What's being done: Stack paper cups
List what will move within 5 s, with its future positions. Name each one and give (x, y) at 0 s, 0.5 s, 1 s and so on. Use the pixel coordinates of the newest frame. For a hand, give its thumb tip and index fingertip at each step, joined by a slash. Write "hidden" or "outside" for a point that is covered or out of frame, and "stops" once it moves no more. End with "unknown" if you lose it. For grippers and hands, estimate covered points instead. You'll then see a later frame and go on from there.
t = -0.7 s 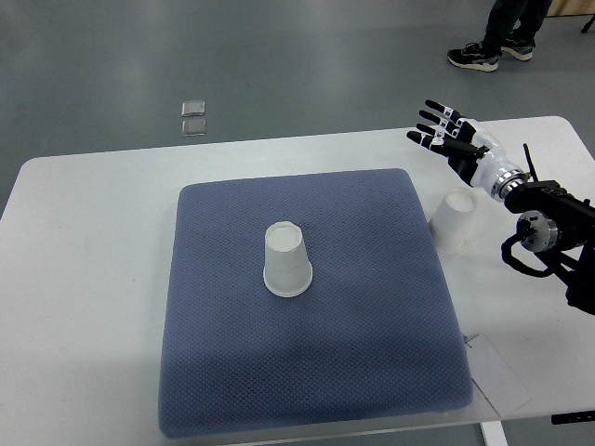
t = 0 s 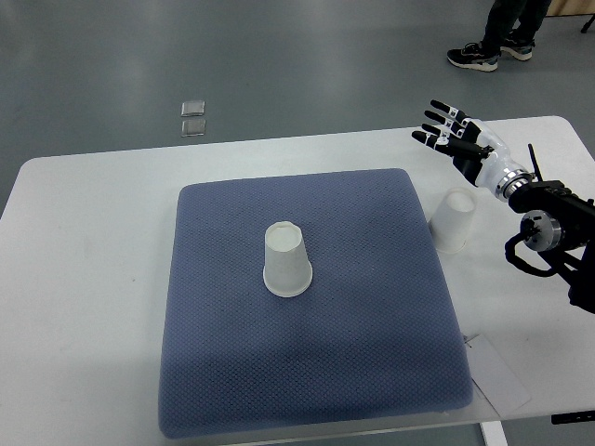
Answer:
white paper cup: (453, 221) (453, 221) (453, 221) (453, 221) (453, 221) (453, 221) (453, 221) (453, 221) (453, 221) (453, 221) (423, 179)
white and black robot hand: (412, 135)/(422, 125) (419, 129)/(430, 117) (426, 123)/(437, 109) (437, 124)/(443, 98) (456, 154)/(438, 89) (466, 187)/(427, 132) (464, 214)/(416, 170) (471, 224)/(423, 185) (471, 224)/(430, 194) (468, 222)/(436, 203) (439, 178)/(406, 158)

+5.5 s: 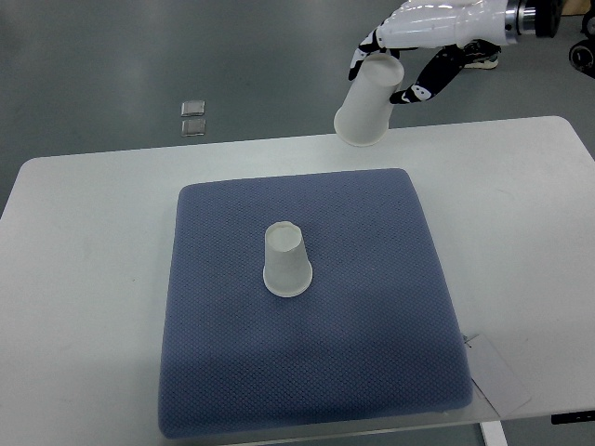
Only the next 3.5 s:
white paper cup: (369, 100) (251, 174) (252, 210) (270, 219) (284, 225) (284, 234) (286, 252) (286, 256)
white and black robot hand: (390, 99)/(350, 78) (274, 167)/(221, 156) (271, 202)/(221, 195) (287, 211)/(240, 205) (300, 217)/(255, 212) (305, 227)/(254, 218) (326, 223)/(255, 198) (381, 165)/(340, 111)

